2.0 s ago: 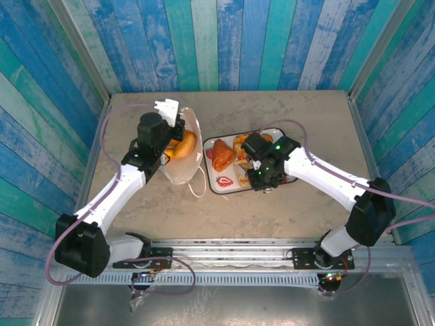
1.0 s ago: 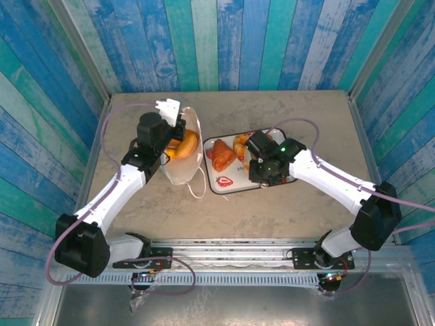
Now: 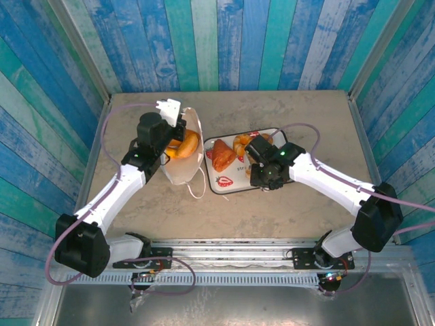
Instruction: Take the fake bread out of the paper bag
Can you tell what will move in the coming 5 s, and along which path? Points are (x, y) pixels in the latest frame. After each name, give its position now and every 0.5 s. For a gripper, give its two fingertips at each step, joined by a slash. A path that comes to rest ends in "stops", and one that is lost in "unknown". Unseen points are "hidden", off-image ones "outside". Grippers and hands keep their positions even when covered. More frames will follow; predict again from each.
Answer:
white paper bag: (172, 146) (172, 145) (173, 143) (171, 145) (172, 144) (173, 143) (174, 143) (174, 143) (175, 142) (174, 139) (174, 137)
sugared oval bread: (187, 145) (187, 145) (188, 143) (183, 143) (182, 143) (184, 142) (186, 140) (188, 138) (189, 136) (188, 134) (188, 132)
white-tipped tongs: (256, 170) (256, 153) (219, 160) (208, 164) (215, 159) (209, 155) (203, 152) (198, 150) (195, 148) (195, 145) (195, 143)
robot's left gripper: (182, 112)/(182, 112) (182, 112)/(182, 112) (181, 109)/(182, 110) (182, 111)/(182, 111) (179, 110)/(179, 110) (179, 110)/(179, 110) (181, 112)/(181, 112) (188, 117)/(188, 117) stops
robot's right gripper: (254, 181)/(266, 183) (250, 166)/(261, 166) (221, 174)/(230, 171) (209, 176)/(218, 173) (223, 169)/(232, 167) (211, 177)/(220, 174) (202, 171)/(211, 169) (198, 164)/(208, 164) (197, 162)/(207, 162) (194, 158)/(204, 159) (195, 158)/(201, 158)

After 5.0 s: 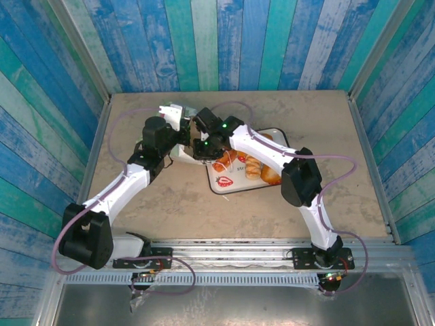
sugared oval bread: (188, 132) (191, 122) (203, 126) (230, 139) (234, 160) (234, 166) (230, 169) (226, 171) (227, 172) (228, 171) (230, 171)
white-tipped tongs: (195, 143) (203, 141) (226, 153) (249, 164) (249, 181) (246, 186) (242, 187) (238, 189) (240, 186) (243, 181) (247, 177)
robot's left gripper: (190, 119)/(190, 119) (181, 111)/(181, 111) (175, 109)/(175, 109) stops
robot's right gripper: (195, 158)/(201, 158) (205, 156)/(211, 154) (229, 167)/(236, 164) (253, 177)/(260, 174) (254, 195)/(261, 192) (253, 198)/(259, 195) (248, 202)/(255, 197) (242, 205)/(251, 198) (236, 203)/(246, 197) (246, 191)/(256, 186) (247, 183)/(256, 180)

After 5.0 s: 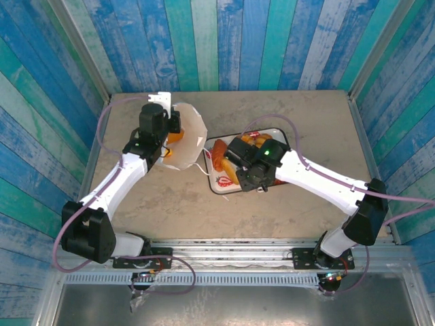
white paper bag: (175, 137) (175, 137) (175, 137) (175, 137) (175, 137) (175, 137) (175, 137) (175, 137) (175, 137) (174, 139) (170, 146)
sugared oval bread: (230, 171) (228, 173) (226, 175) (224, 176) (225, 175) (228, 171) (234, 168) (238, 168) (240, 170) stops
white-tipped tongs: (247, 177) (245, 178) (244, 180) (241, 182) (240, 183) (243, 181) (246, 180) (248, 180) (249, 178) (245, 173) (218, 161)
robot's right gripper: (247, 183)/(256, 180) (251, 184)/(260, 181) (246, 191)/(255, 188) (244, 194)/(254, 190) (242, 195)/(251, 191) (244, 194)/(252, 191) (250, 190)/(258, 189) (246, 192)/(255, 191) (249, 193)/(260, 191) (250, 186)/(262, 184) (232, 166)/(242, 163)

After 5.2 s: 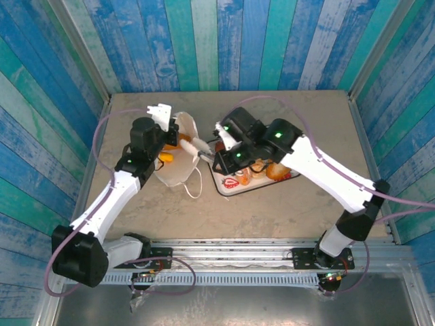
white-tipped tongs: (207, 156) (198, 167) (191, 167) (184, 168) (179, 168) (185, 165) (183, 161) (180, 162) (178, 162) stops
robot's left gripper: (175, 117)/(175, 117) (177, 129)/(177, 129) (178, 132)/(178, 132) (181, 127)/(181, 127) (175, 123)/(175, 123) (178, 124)/(178, 124) stops
robot's right gripper: (214, 169)/(223, 166) (207, 179)/(216, 174) (205, 183)/(213, 177) (195, 181)/(203, 175) (190, 183)/(198, 177) (200, 182)/(208, 177) (192, 177)/(200, 173) (186, 176)/(194, 173) (185, 174)/(194, 172) (176, 171)/(184, 171) (180, 174)/(184, 174)

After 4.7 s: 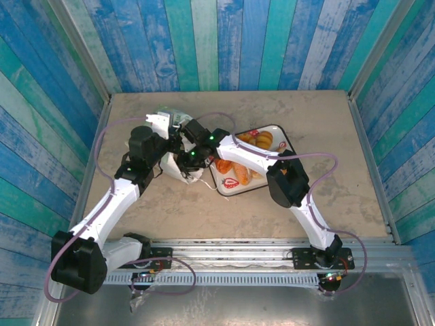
yellow-orange bread slice: hidden (161, 150) (162, 150) (168, 152) (183, 151) (204, 140) (221, 142) (228, 164) (227, 175) stops
white-tipped tongs: (175, 157) (181, 159) (187, 158) (195, 159) (211, 163) (233, 160) (248, 163) (253, 177) (252, 182) (250, 179) (250, 176)
robot's left gripper: (181, 126)/(181, 126) (177, 126)/(177, 126) (174, 126)/(174, 126) (174, 122)/(174, 122) (176, 118)/(176, 118) stops
robot's right gripper: (176, 171)/(180, 171) (183, 174)/(187, 174) (192, 170)/(196, 170) (200, 170)/(204, 169) (216, 176)/(221, 174) (231, 176)/(236, 174) (258, 171)/(264, 170) (256, 190)/(262, 188) (256, 195)/(261, 192) (255, 191)/(259, 188) (254, 190)/(260, 185)

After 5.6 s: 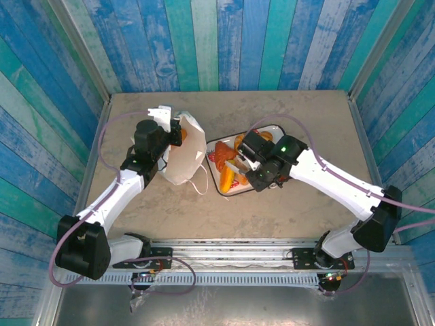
white-tipped tongs: (250, 172) (227, 167) (204, 162) (191, 160) (184, 161) (180, 159) (181, 154) (179, 152) (176, 150) stops
robot's right gripper: (254, 184)/(262, 178) (237, 174)/(246, 169) (209, 173)/(216, 171) (194, 171)/(202, 171) (181, 175)/(189, 175) (181, 171)/(189, 171) (182, 166)/(191, 167) (185, 164)/(194, 165) (178, 160)/(186, 163) (173, 160)/(179, 162) (177, 161)/(183, 163)

